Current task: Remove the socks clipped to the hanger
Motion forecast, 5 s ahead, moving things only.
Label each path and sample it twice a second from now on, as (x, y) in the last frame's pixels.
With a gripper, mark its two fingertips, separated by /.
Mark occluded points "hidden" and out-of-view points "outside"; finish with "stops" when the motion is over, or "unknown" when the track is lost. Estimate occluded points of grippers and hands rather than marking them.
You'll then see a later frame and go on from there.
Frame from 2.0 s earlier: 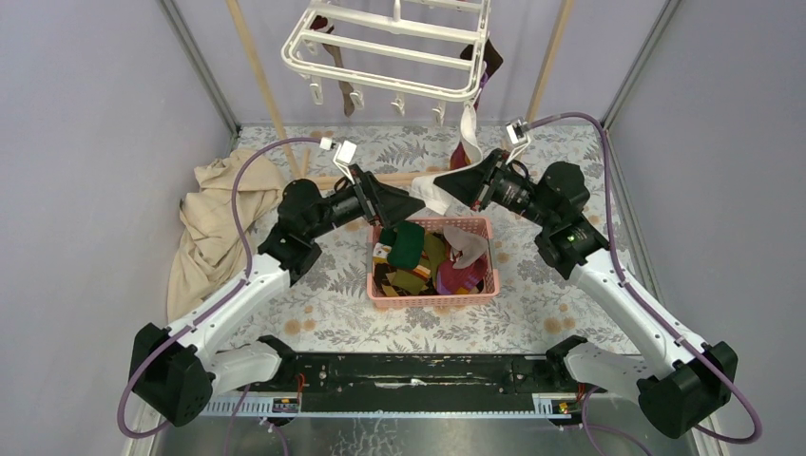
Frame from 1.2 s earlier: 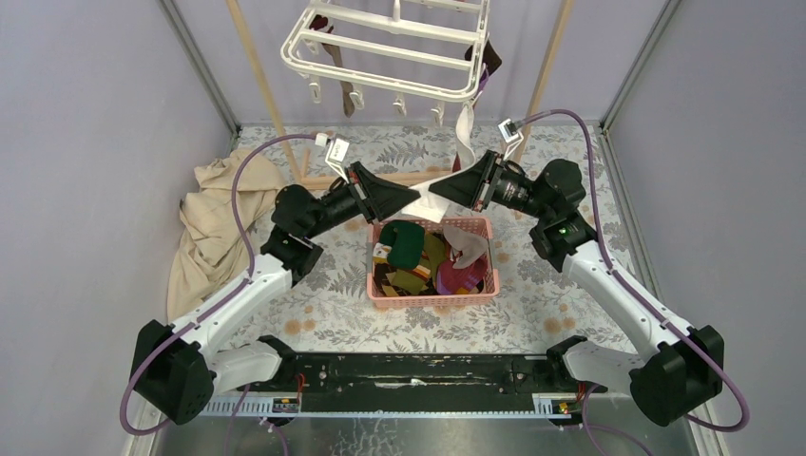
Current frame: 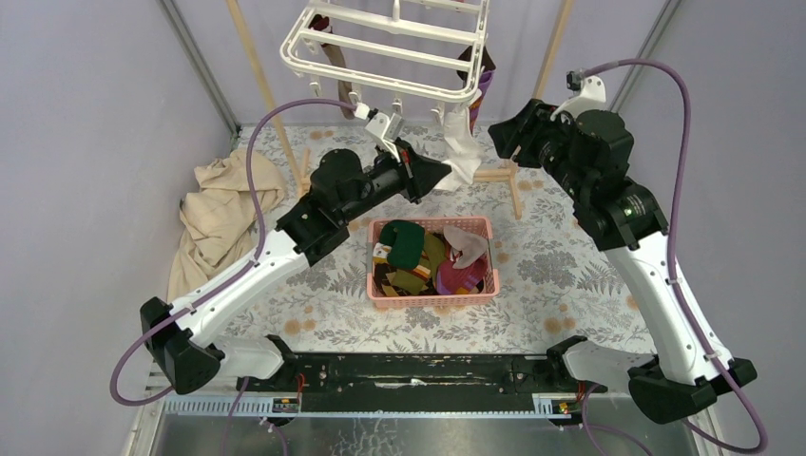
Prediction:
white sock: (458, 152) (462, 152) (466, 155) (470, 156) (471, 155) (471, 155) (471, 153) (459, 201) (446, 210) (439, 233) (447, 245)
robot's left gripper: (449, 165)/(449, 165) (454, 162)/(454, 162) (458, 164)/(458, 164) (460, 170)/(460, 170) (461, 170)/(461, 170) (461, 171)/(461, 171) (461, 171)/(461, 171) (459, 169)/(459, 169) (449, 183)/(449, 183) (443, 210)/(443, 210) (438, 236)/(450, 242)
robot's right gripper: (492, 127)/(514, 131) (469, 118)/(490, 119) (463, 110)/(484, 111) (461, 103)/(481, 105) (464, 96)/(481, 98) (468, 95)/(487, 97) (472, 88)/(486, 90) (477, 90)/(477, 90) (466, 102)/(483, 105) (487, 130)/(512, 135) (479, 156)/(503, 161)

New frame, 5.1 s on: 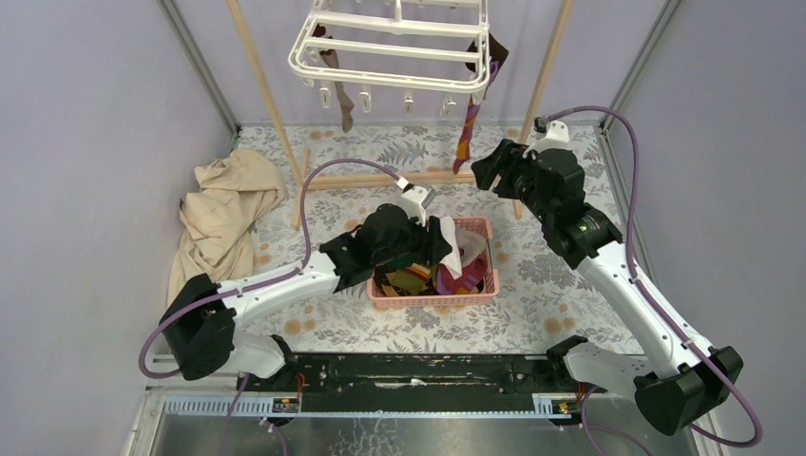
dark brown sock: (486, 54) (462, 62) (472, 57) (473, 63) (471, 58) stops
robot's left gripper: (437, 240)/(451, 247) (414, 242)/(442, 257) (393, 251)/(422, 262) (393, 259)/(422, 271) (391, 257)/(420, 269) (382, 253)/(412, 265) (382, 251)/(412, 264) (380, 254)/(410, 266) (370, 260)/(402, 269) (369, 266)/(403, 274) (382, 273)/(414, 282)
robot's right gripper: (475, 164)/(499, 168) (448, 213)/(472, 210) (428, 254)/(451, 249) (422, 275)/(445, 266) (418, 235)/(447, 227) (482, 195)/(508, 201) (464, 172)/(486, 174) (451, 151)/(477, 152) (455, 147)/(484, 148) (469, 168)/(499, 168) (483, 209)/(513, 209)

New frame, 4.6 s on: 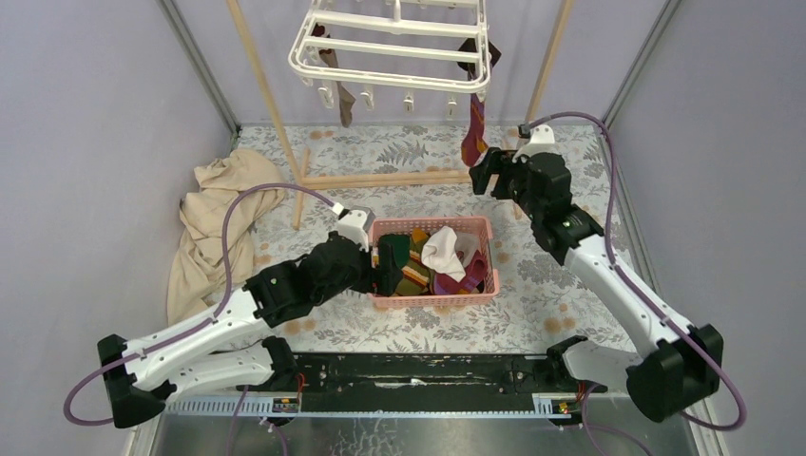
robot's left gripper: (370, 266)/(403, 274) (382, 274)/(414, 283) (391, 277)/(422, 285) (410, 250)/(443, 258) (413, 236)/(444, 240) (412, 228)/(445, 231) (379, 251)/(413, 255) (377, 246)/(409, 252) (389, 250)/(420, 255) (391, 248)/(422, 254) (413, 227)/(445, 235)
robot's right gripper: (471, 170)/(502, 170) (483, 214)/(511, 215) (483, 246)/(511, 247) (466, 239)/(497, 243) (460, 228)/(491, 232) (458, 221)/(490, 225) (454, 225)/(484, 227) (466, 208)/(497, 210) (446, 161)/(477, 164) (466, 135)/(472, 136) (474, 142)/(475, 142)

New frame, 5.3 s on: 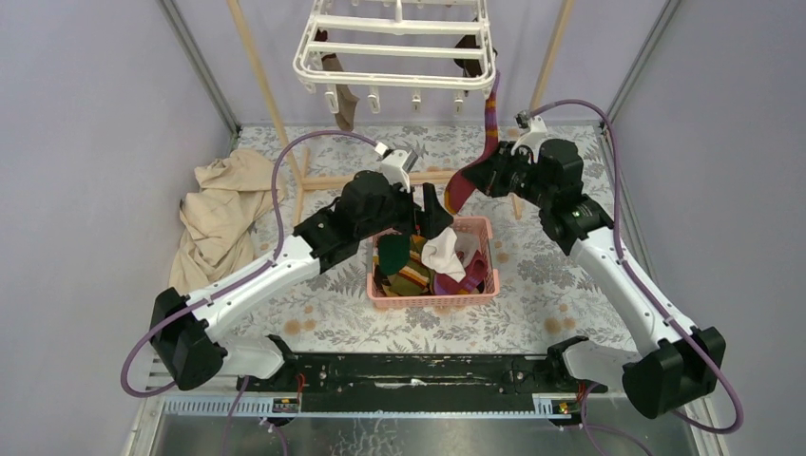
purple and orange striped sock: (479, 156) (470, 166) (464, 170) (458, 174) (452, 178) (444, 174) (436, 171) stops
dark brown sock: (472, 57) (490, 71) (494, 77) (492, 83) (490, 88) (490, 89) (490, 90) hidden hidden hidden hidden
tan sock with striped cuff: (340, 82) (342, 68) (352, 65) (363, 64) (374, 63) stops
robot's left gripper: (422, 209)/(452, 217) (426, 209)/(453, 219) (427, 218)/(449, 230) (440, 222)/(446, 227) (444, 225)/(444, 225) (440, 218)/(440, 218) (437, 208)/(437, 208) stops
robot's right gripper: (465, 171)/(466, 171) (451, 194)/(452, 194) (447, 199)/(447, 199) (445, 206)/(445, 206) (443, 205)/(444, 206) (448, 188)/(464, 188) (467, 141)/(496, 136) (456, 104)/(479, 101) (429, 94)/(457, 88) (431, 89)/(459, 84) (434, 87)/(448, 84)

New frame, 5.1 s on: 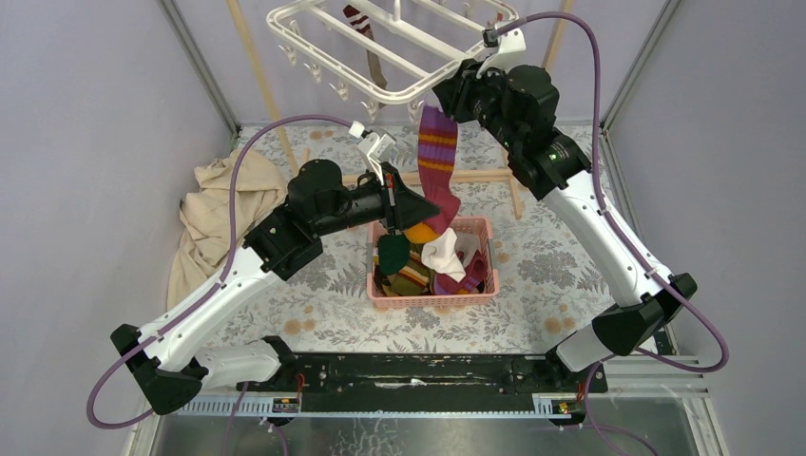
purple and orange striped sock: (436, 174) (427, 248) (432, 228) (429, 262) (423, 267) stops
dark brown sock: hidden hidden hidden (496, 88) (498, 85) (501, 82) (499, 83) (496, 85) (489, 95) (482, 115) (451, 123)
tan sock with striped cuff: (371, 59) (362, 55) (374, 60) (362, 54) (367, 57) (368, 60) (364, 63) (362, 65) (369, 64) (373, 57) (400, 58)
robot's left gripper: (440, 208)/(440, 208) (440, 209)/(440, 209) (439, 221)/(439, 221) (430, 249)/(430, 249) (406, 246)/(431, 251) (398, 231)/(427, 238) (389, 234)/(417, 241) (387, 237)/(415, 243) (400, 224)/(427, 230) (408, 209)/(436, 217) (409, 198)/(436, 206)
robot's right gripper: (436, 85)/(444, 84) (429, 88)/(449, 85) (430, 113)/(466, 106) (460, 127)/(495, 128) (469, 122)/(502, 127) (477, 100)/(505, 109) (475, 98)/(494, 107) (487, 98)/(487, 99) (478, 107)/(478, 107) (468, 124)/(468, 124) (438, 127)/(438, 127)

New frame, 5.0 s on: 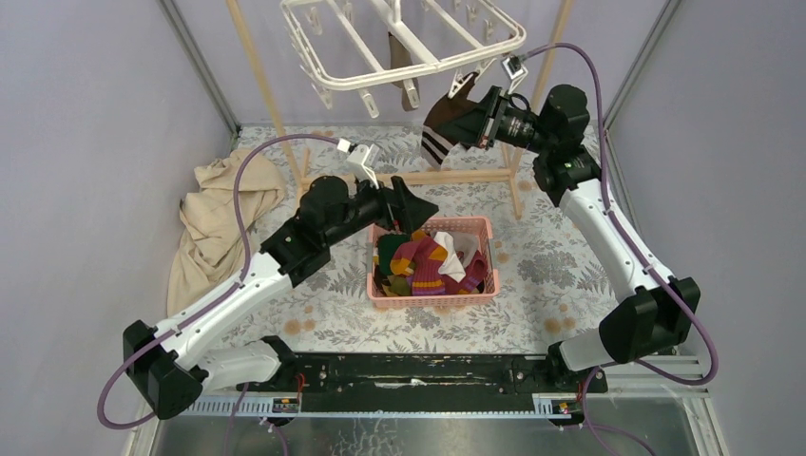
dark brown sock: (448, 123) (453, 136) (455, 142) (457, 137) (458, 135) (468, 135) (477, 136) (486, 141) (493, 145) (494, 174) (495, 205)
tan sock with striped cuff: (402, 58) (401, 52) (422, 59) (416, 49) (416, 56) (406, 54) (412, 57) (412, 51) (408, 58) stops
robot's left gripper: (410, 196)/(437, 205) (419, 171)/(445, 181) (431, 157)/(455, 167) (453, 164)/(453, 164) (451, 150)/(451, 150) (467, 153)/(467, 153) (478, 155)/(478, 155) stops
robot's right gripper: (437, 127)/(437, 127) (440, 146)/(440, 146) (443, 159)/(443, 159) (446, 159)/(446, 159) (468, 141)/(482, 142) (506, 106)/(530, 110) (490, 95)/(515, 97) (473, 90)/(500, 90) (464, 94)/(493, 93) (462, 86)/(491, 86) (468, 82)/(479, 82)

